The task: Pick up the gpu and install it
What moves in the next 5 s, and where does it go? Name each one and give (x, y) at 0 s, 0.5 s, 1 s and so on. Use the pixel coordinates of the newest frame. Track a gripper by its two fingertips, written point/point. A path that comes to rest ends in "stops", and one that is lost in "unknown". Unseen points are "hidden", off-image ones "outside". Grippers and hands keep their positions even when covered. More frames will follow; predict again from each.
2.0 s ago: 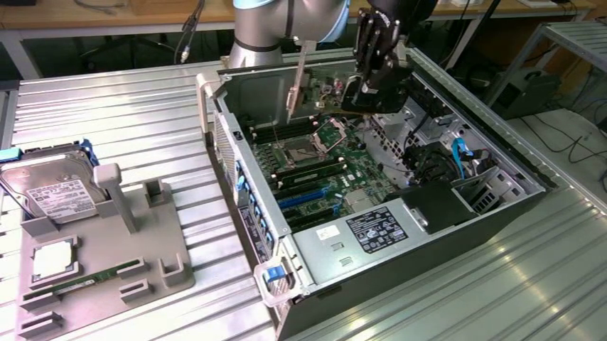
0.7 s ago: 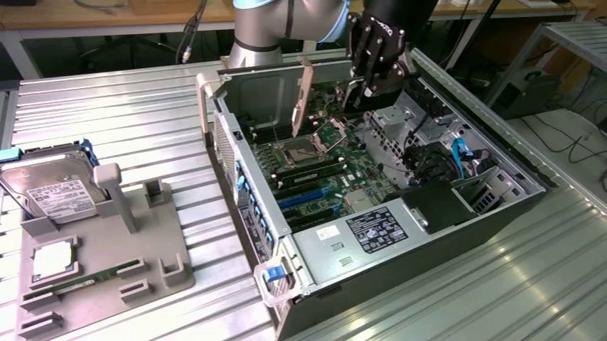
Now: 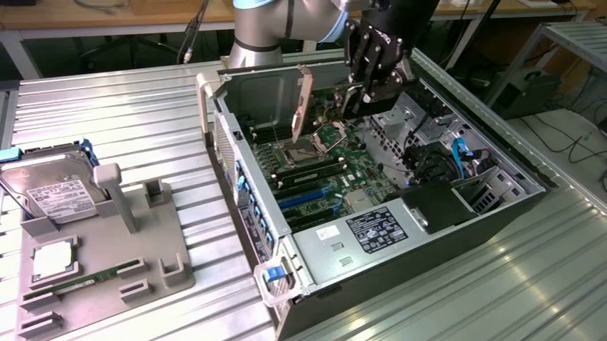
graphics card with metal bracket: (348, 99) (347, 104) (345, 107) (343, 111) (338, 116) (333, 121) (328, 127) (324, 131) (321, 136) (319, 139) (318, 142)
gripper: (353, 99)/(360, 108) (352, 104)/(358, 113) (350, 108)/(356, 117) (349, 110)/(355, 119) (342, 115)/(349, 123) (339, 119)/(345, 128) (334, 125)/(340, 134) (331, 130)/(336, 139) (328, 135)/(334, 143) (327, 137)/(332, 146) (324, 141)/(330, 149)

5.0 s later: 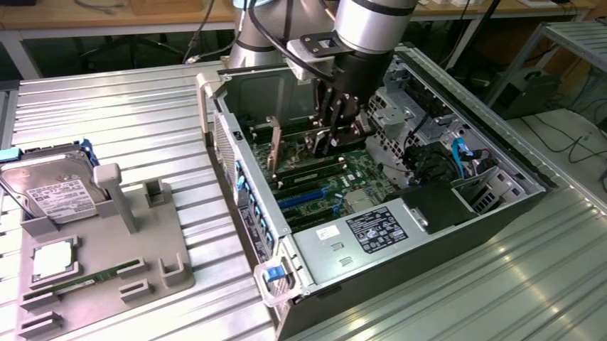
graphics card with metal bracket: (318, 142) (315, 147) (313, 152) (311, 155) (309, 159) (309, 163) (308, 166) (308, 169) (308, 172) (307, 174) (305, 177)
gripper: (324, 141)/(330, 149) (321, 146)/(326, 155) (318, 151)/(323, 160) (314, 156)/(319, 164) (314, 160)/(319, 168) (314, 163)/(319, 171) (314, 165)/(318, 174) (314, 168)/(319, 177) (314, 171)/(319, 179) (313, 174)/(317, 182) (310, 177)/(315, 185)

